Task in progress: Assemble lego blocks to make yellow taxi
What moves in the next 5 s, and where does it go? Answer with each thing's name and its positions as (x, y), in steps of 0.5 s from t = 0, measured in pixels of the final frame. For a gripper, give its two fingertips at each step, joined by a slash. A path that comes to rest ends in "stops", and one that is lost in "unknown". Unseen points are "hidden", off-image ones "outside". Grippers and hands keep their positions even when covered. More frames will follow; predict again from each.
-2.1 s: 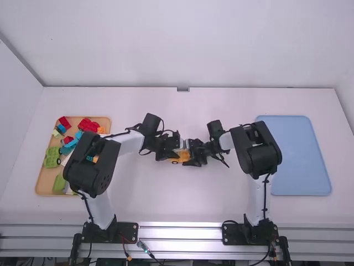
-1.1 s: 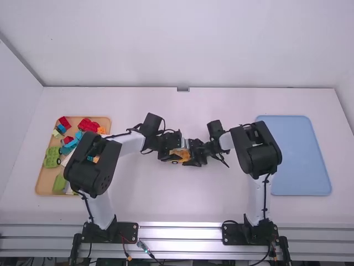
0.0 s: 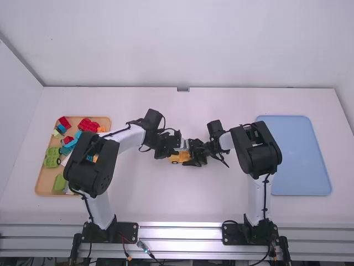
robot's left gripper: (178, 153)/(178, 153) (177, 151)/(177, 151) (178, 153)/(178, 153) (178, 152)/(178, 152) (178, 151)/(178, 151) (177, 153)/(177, 153) (178, 155)/(178, 155) (178, 156)/(178, 156) (178, 157)/(178, 157) (179, 155)/(179, 155) (170, 131)/(171, 137)

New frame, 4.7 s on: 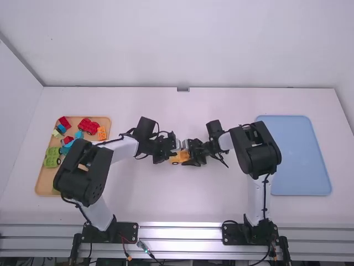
robot's left gripper: (176, 154)/(176, 154) (158, 120)/(163, 132) (150, 118)/(161, 137) (137, 115)/(153, 129) (97, 139)/(120, 139) (81, 154)/(94, 151) (90, 156)/(101, 155) (94, 157)/(101, 157) (94, 159)/(102, 158) stops
robot's right gripper: (183, 164)/(181, 151) (183, 163)/(181, 151) (183, 166)/(181, 147) (191, 160)/(191, 140) (197, 149)/(200, 129) (197, 141)/(202, 120) (194, 138)/(201, 117) (193, 133)/(202, 114) stops

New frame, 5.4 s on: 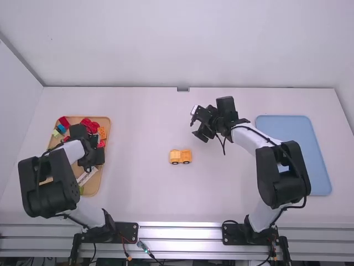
robot's left gripper: (95, 161)/(102, 160) (97, 161)/(101, 160) (94, 147)/(98, 146) (132, 122)/(135, 124) (161, 122)/(163, 125) (178, 124)/(179, 128) (182, 125)/(183, 129) (181, 125)/(182, 129) (177, 120)/(185, 141) (172, 115)/(179, 136) (175, 126)/(178, 145)
robot's right gripper: (193, 132)/(202, 113) (193, 132)/(202, 113) (189, 123)/(201, 105) (186, 114)/(200, 104) (188, 123)/(197, 113) (188, 129)/(191, 121) (182, 130)/(184, 125) (181, 128)/(183, 126) (180, 128)/(182, 126) (186, 130)/(187, 126) (184, 137)/(184, 132)

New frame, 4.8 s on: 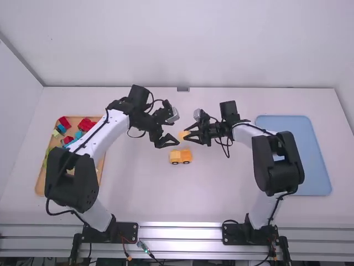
yellow lego brick: (185, 136) (184, 134) (184, 135) (184, 135) (186, 136) (198, 143) (206, 148) (208, 154) (209, 158) stops
robot's left gripper: (174, 123)/(179, 142) (179, 129)/(181, 147) (180, 133)/(181, 142) (181, 134)/(181, 140) (180, 134)/(181, 139) (186, 133)/(187, 138) (200, 147)/(201, 152) (204, 154)/(205, 159) (201, 145)/(204, 165) (192, 127)/(194, 148) (178, 131)/(174, 151)
robot's right gripper: (184, 137)/(185, 132) (184, 136)/(184, 130) (184, 138)/(184, 132) (184, 138)/(183, 132) (182, 145)/(182, 124) (220, 122)/(235, 111) (235, 129)/(259, 124) (238, 131)/(265, 127) (236, 129)/(261, 125) (228, 129)/(252, 123) (208, 151)/(220, 134)

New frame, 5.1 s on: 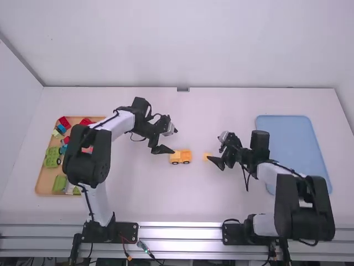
yellow lego brick: (209, 157) (209, 157) (209, 157) (209, 157) (205, 156) (198, 153) (191, 152) (187, 154) stops
robot's left gripper: (177, 132)/(174, 152) (175, 137)/(176, 156) (174, 138)/(176, 157) (175, 138)/(177, 158) (175, 140)/(176, 159) (176, 142)/(179, 163) (179, 147)/(181, 165) (182, 152)/(183, 163) stops
robot's right gripper: (207, 158)/(217, 139) (206, 162)/(210, 146) (207, 162)/(211, 145) (206, 164)/(209, 150) (205, 161)/(205, 155) (199, 155)/(199, 149) (190, 157)/(189, 151) (185, 157)/(184, 151) (185, 162)/(184, 146) (185, 152)/(185, 152) (182, 154)/(182, 154)

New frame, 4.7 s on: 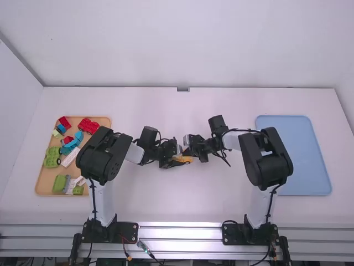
robot's left gripper: (182, 152)/(183, 163) (182, 151)/(183, 162) (182, 149)/(183, 166) (170, 145)/(174, 162) (137, 116)/(153, 126) (95, 109)/(119, 107) (82, 124)/(100, 118) (91, 131)/(104, 127) (97, 133)/(107, 131) stops
robot's right gripper: (183, 155)/(183, 155) (183, 154)/(183, 154) (199, 142)/(202, 122) (201, 138)/(206, 118) (192, 136)/(197, 115) (191, 130)/(199, 110) (190, 129)/(200, 110) (190, 129)/(200, 111) (191, 130)/(201, 112) stops

